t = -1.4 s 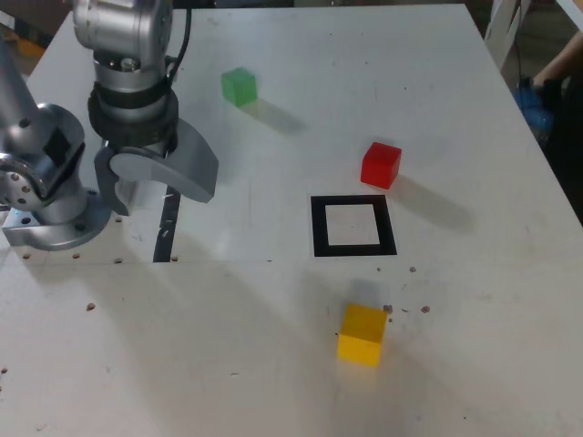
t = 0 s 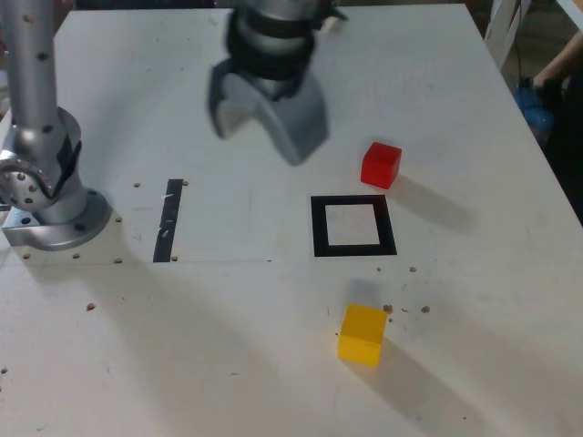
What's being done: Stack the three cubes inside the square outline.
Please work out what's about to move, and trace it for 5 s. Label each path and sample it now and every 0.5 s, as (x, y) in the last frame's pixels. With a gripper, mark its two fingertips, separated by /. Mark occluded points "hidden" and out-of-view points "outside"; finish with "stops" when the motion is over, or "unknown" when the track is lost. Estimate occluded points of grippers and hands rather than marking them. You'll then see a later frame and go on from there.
red cube: (381, 166) (381, 166) (381, 166) (381, 166) (379, 165) (371, 160) (356, 151) (346, 188) (346, 207) (351, 210) (357, 214)
gripper: (300, 178)/(238, 130) (422, 163)/(354, 127) (425, 183)/(363, 148) (400, 189)/(355, 163) (397, 183)/(364, 166) (387, 182)/(361, 169) (370, 165)/(340, 156) (356, 207)/(326, 200) (362, 222)/(331, 216) (393, 230)/(331, 217) (403, 225)/(318, 207)

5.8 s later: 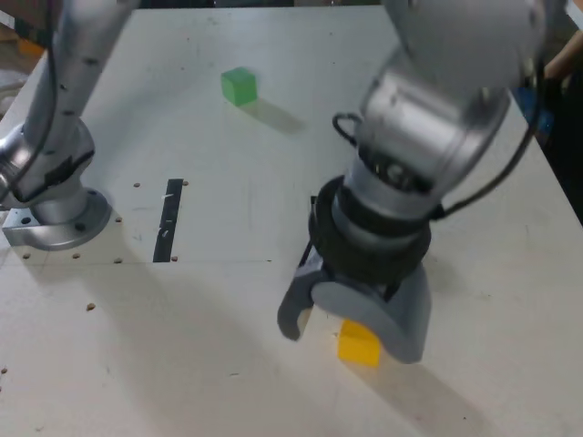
yellow cube: (362, 335) (362, 335) (362, 335) (362, 336) (361, 319) (356, 266) (350, 213) (354, 191) (360, 191) stops
gripper: (403, 359)/(308, 317) (392, 348)/(306, 313) (363, 325)/(322, 311) (370, 349)/(336, 338) (357, 331)/(343, 326) (339, 193)/(325, 191) (346, 195)/(330, 192) (354, 201)/(337, 198) (406, 206)/(343, 195) (411, 200)/(331, 184) (328, 68)/(252, 61)

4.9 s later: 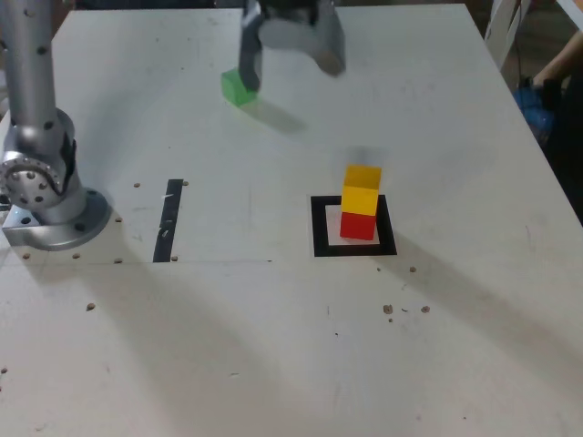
green cube: (239, 86) (239, 86) (239, 86) (239, 86) (239, 87) (240, 88) (272, 102) (304, 116) (336, 130) (347, 147) (356, 160)
gripper: (336, 81)/(259, 72) (274, 43)/(214, 48) (232, 64)/(188, 71) (246, 81)/(208, 87) (249, 87)/(221, 93) (242, 89)/(225, 93) (290, 80)/(266, 78) (342, 110)/(313, 102) (358, 137)/(326, 129) (367, 157)/(336, 148) (376, 167)/(344, 157)

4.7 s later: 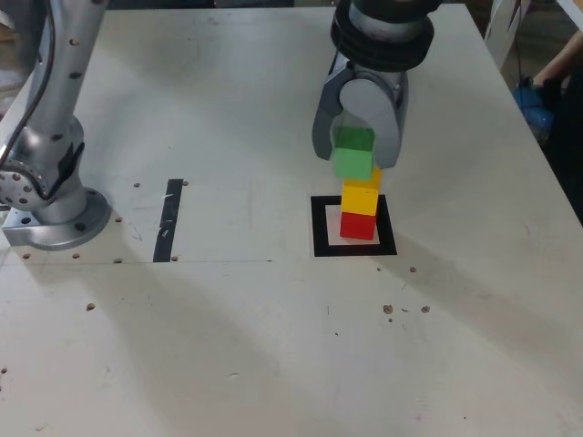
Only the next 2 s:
green cube: (353, 153) (357, 164) (361, 165) (365, 165) (367, 166)
gripper: (373, 160)/(343, 151) (382, 174)/(345, 162) (411, 178)/(349, 158) (415, 166)/(334, 139) (304, 129)/(218, 106)

